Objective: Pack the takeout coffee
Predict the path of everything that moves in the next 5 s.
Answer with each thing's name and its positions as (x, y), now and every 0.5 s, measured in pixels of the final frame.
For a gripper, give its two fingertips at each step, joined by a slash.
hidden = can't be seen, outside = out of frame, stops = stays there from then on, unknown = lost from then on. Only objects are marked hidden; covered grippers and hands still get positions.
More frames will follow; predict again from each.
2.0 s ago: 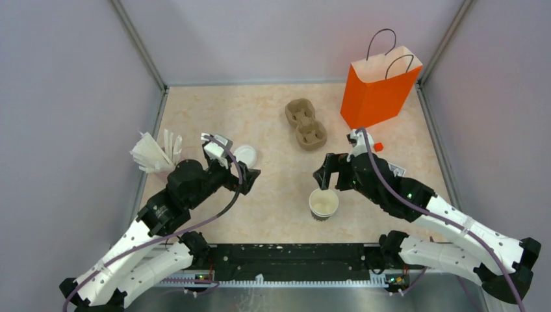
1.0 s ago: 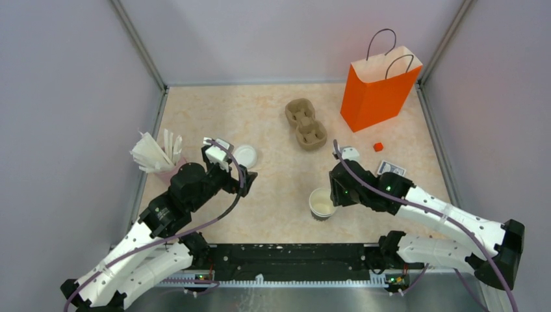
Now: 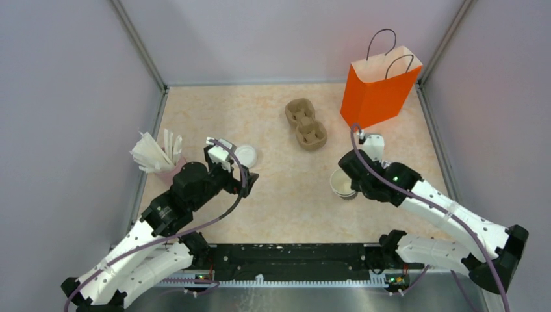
paper coffee cup: (343, 183) (352, 181) (350, 174) (322, 168) (298, 198) stops
robot's left gripper: (236, 162)/(258, 174) (238, 163)/(260, 176) (237, 162)/(259, 175) (222, 158)/(247, 167) (218, 159)/(243, 166) (220, 159)/(246, 167) (240, 156)/(262, 163) (243, 153)/(256, 156) (253, 155)/(260, 156) (256, 156)/(258, 157) (258, 153)/(258, 153)
robot's right gripper: (360, 178)/(360, 178) (366, 182)/(367, 183) (373, 171)/(374, 171) (337, 164)/(338, 164) (310, 190)/(311, 190) (307, 189)/(313, 188) (317, 184)/(333, 179) (324, 187)/(341, 181) (326, 191)/(343, 184) stops

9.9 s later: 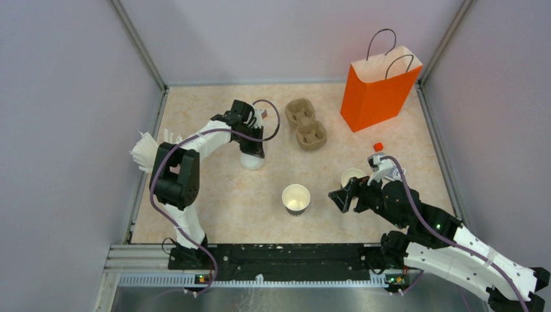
white plastic lid: (252, 159) (253, 157) (254, 156) (254, 154) (250, 147) (251, 150) stops
robot's left gripper: (263, 156)/(263, 156) (263, 156)/(263, 156) (261, 150)/(261, 150) (261, 145)/(261, 145) (255, 142)/(255, 142) (255, 146)/(255, 146) (261, 152)/(261, 152) stops
robot's right gripper: (329, 193)/(347, 187) (329, 193)/(347, 188) (325, 189)/(342, 183) (298, 175)/(318, 165) (300, 172)/(320, 162) (305, 172)/(325, 163) stops

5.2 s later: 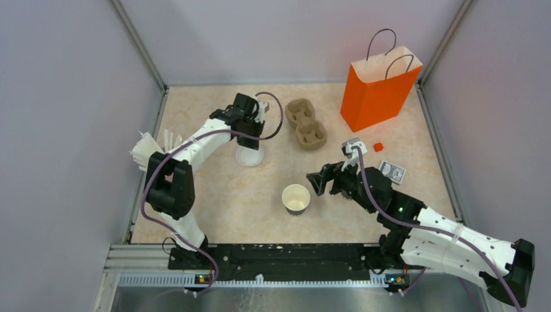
white plastic lid: (251, 154) (257, 157) (257, 157) (257, 157) (256, 156) (252, 153) (245, 150) (236, 146) (237, 145) (242, 146) (244, 148)
white plastic lid: (247, 155) (247, 155) (247, 155) (247, 155) (247, 155) (242, 154) (234, 153) (224, 151) stops
robot's left gripper: (258, 149)/(258, 149) (250, 146)/(257, 148) (242, 147)/(248, 148) (242, 150)/(248, 151) (243, 152)/(246, 153) (242, 151)/(242, 151) (230, 147)/(230, 147) (224, 143)/(224, 143) (226, 144)/(226, 144) (230, 144)/(230, 144) (233, 146)/(233, 146)
robot's right gripper: (308, 174)/(327, 165) (307, 174)/(326, 166) (307, 174)/(326, 166) (309, 174)/(328, 165) (310, 174)/(329, 165) (310, 174)/(330, 166) (310, 174)/(330, 165) (312, 173)/(331, 165) (312, 173)/(332, 165) (307, 174)/(326, 166) (270, 150)/(286, 147)

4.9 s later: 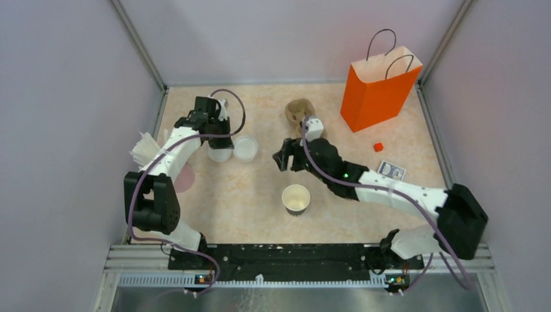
white plastic lid: (245, 148) (237, 145) (226, 142) (224, 146) (236, 150) (245, 151) (248, 150) (248, 150) (249, 149) (251, 144) (264, 151)
white plastic lid: (220, 151) (220, 151) (220, 151) (223, 150) (234, 152) (244, 154) (248, 154) stops
robot's left gripper: (233, 147)/(233, 147) (231, 147)/(231, 147) (210, 141)/(210, 141) (208, 147)/(208, 147) (221, 151)/(221, 151) (235, 153)/(235, 153) (237, 150)/(237, 150) (237, 150)/(237, 150) (237, 150)/(237, 150) (227, 145)/(241, 141) (237, 140)/(252, 142)
robot's right gripper: (275, 155)/(292, 151) (254, 143)/(265, 142) (259, 149)/(270, 148) (271, 138)/(283, 136) (274, 137)/(286, 135) (271, 145)/(283, 143) (261, 148)/(271, 146) (257, 148)/(264, 147) (260, 147)/(261, 147) (261, 145)/(262, 145) (276, 148)/(276, 148)

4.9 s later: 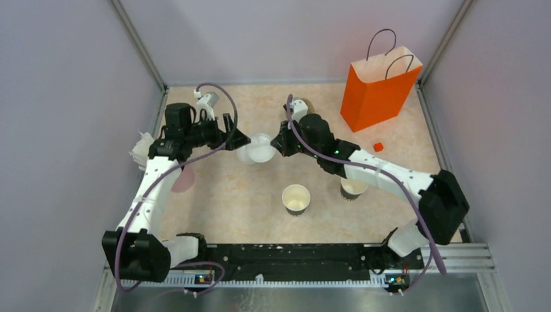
white plastic lid: (262, 147) (276, 174) (281, 166) (281, 165) (280, 163) (280, 152) (287, 150) (293, 157) stops
robot's left gripper: (234, 139)/(250, 140) (261, 164)/(270, 169) (262, 157)/(274, 163) (263, 155)/(273, 158) (268, 157)/(268, 157) (270, 152)/(270, 152) (282, 148)/(282, 148) (289, 155)/(289, 155) (291, 159)/(291, 159) stops
robot's right gripper: (272, 142)/(272, 142) (286, 167)/(286, 166) (293, 161)/(294, 160) (293, 161)/(294, 161) (291, 158)/(292, 158) (301, 160)/(318, 140) (304, 183)/(318, 150) (292, 177)/(307, 146) (288, 176)/(305, 145) stops

